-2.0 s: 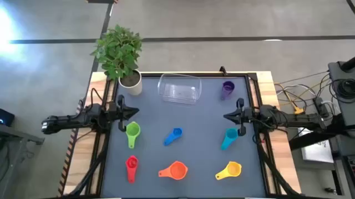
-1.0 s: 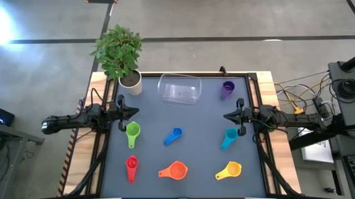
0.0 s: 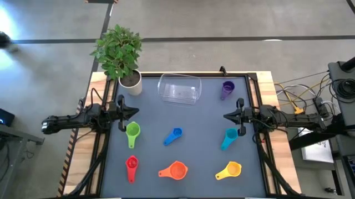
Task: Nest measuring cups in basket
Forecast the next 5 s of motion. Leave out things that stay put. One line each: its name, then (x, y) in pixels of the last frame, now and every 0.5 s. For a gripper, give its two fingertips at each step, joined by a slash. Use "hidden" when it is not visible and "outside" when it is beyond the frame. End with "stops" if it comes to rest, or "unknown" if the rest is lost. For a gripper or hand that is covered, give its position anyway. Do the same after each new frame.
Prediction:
robot's left gripper: (139, 110)/(139, 110) (139, 110)/(139, 110) (139, 110)/(139, 110) (139, 109)/(139, 109) (138, 106)/(138, 106) (143, 109)/(143, 110) (135, 117)/(140, 120) (125, 130)/(132, 132) (124, 133)/(131, 134) (126, 133)/(128, 133) (132, 131)/(132, 131)

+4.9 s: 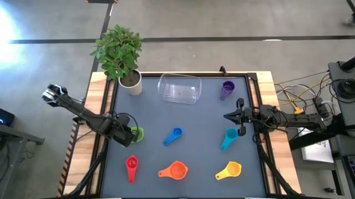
green measuring cup: (133, 135) (147, 142) (163, 155) (171, 166) (173, 171) (172, 167) stops
robot's left gripper: (130, 132)/(130, 132) (143, 133)/(143, 133) (163, 150)/(163, 150) (173, 162)/(173, 162) (173, 163)/(173, 163) (172, 160)/(173, 160) (171, 158)/(173, 161) (173, 144)/(175, 151) (168, 139)/(168, 142) (161, 133)/(160, 137) (160, 134)/(160, 137)
robot's right gripper: (223, 117)/(223, 117) (223, 117)/(223, 117) (223, 117)/(223, 117) (223, 117)/(223, 117) (223, 117)/(223, 117) (223, 117)/(223, 117) (223, 117)/(223, 117) (223, 117)/(223, 117) (223, 117)/(223, 117) (223, 115)/(223, 115) (228, 102)/(228, 102)

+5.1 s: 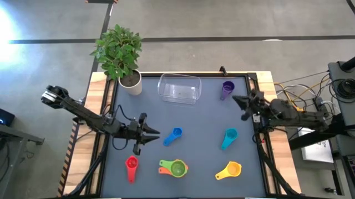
purple measuring cup: (227, 90) (227, 90) (227, 90) (226, 88) (227, 87) (227, 87) (227, 86) (225, 84) (223, 82) (211, 97) (195, 120)
robot's left gripper: (160, 134)/(160, 137) (160, 134)/(160, 137) (160, 134)/(160, 137) (160, 134)/(160, 137) (160, 134)/(160, 137) (160, 134)/(160, 137) (160, 134)/(160, 137) (160, 134)/(160, 137) (161, 134)/(160, 137) (161, 129)/(161, 134) (167, 121)/(169, 132)
robot's right gripper: (230, 97)/(230, 97) (226, 99)/(230, 97) (226, 91)/(234, 90) (230, 87)/(236, 87) (230, 85)/(233, 85) (232, 83)/(237, 80) (234, 84)/(239, 79) (233, 84)/(236, 81) (232, 84)/(232, 84) (220, 101)/(220, 101) (203, 124)/(203, 124)

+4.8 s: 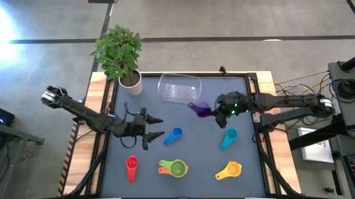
purple measuring cup: (201, 109) (186, 135) (190, 140) (199, 141) (203, 142) (203, 142) (203, 141) (202, 141) (195, 145) (183, 153) (176, 166)
robot's left gripper: (164, 121)/(165, 131) (169, 127)/(172, 136) (170, 136)/(172, 144) (170, 137)/(171, 145) (170, 139)/(172, 148) (170, 139)/(172, 148) (170, 139)/(172, 148) (170, 139)/(172, 148) (166, 137)/(167, 146) (159, 136)/(159, 146) (157, 136)/(157, 146)
robot's right gripper: (210, 114)/(210, 114) (196, 136)/(196, 136) (191, 140)/(191, 140) (200, 132)/(200, 132) (203, 137)/(204, 131) (208, 138)/(212, 132) (206, 141)/(210, 137) (206, 139)/(207, 138) (198, 139)/(198, 139) (186, 148)/(186, 148) (179, 162)/(179, 162)

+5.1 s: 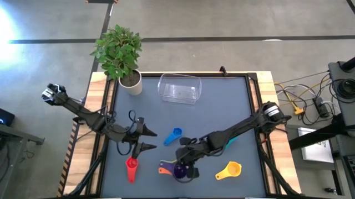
yellow measuring cup: (230, 170) (230, 170) (230, 170) (230, 170) (230, 170) (230, 168) (221, 163) (202, 159) (183, 165) (176, 166) (175, 168)
robot's right gripper: (178, 162)/(178, 162) (180, 162)/(180, 161) (193, 165)/(192, 159) (222, 169)/(222, 164) (233, 165)/(234, 158) (234, 164)/(235, 158) (231, 159)/(231, 159) (204, 155)/(204, 154) (185, 162)/(185, 162) (182, 160)/(182, 160) (182, 161)/(184, 156)

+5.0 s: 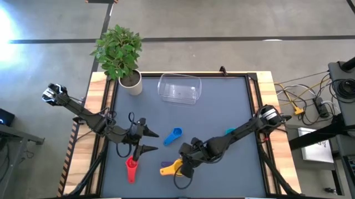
teal measuring cup: (230, 138) (230, 138) hidden (230, 138) (230, 138) (229, 138) (229, 138) (224, 137) (208, 136) (188, 151) (178, 165)
robot's right gripper: (182, 161)/(184, 156) (189, 159)/(191, 149) (221, 135)/(226, 127) (233, 130)/(238, 125) (232, 131)/(237, 126) (231, 131)/(233, 124) (230, 131)/(232, 125) (230, 130)/(230, 126) (217, 130)/(217, 130) (194, 147)/(194, 147) (183, 161)/(183, 161)

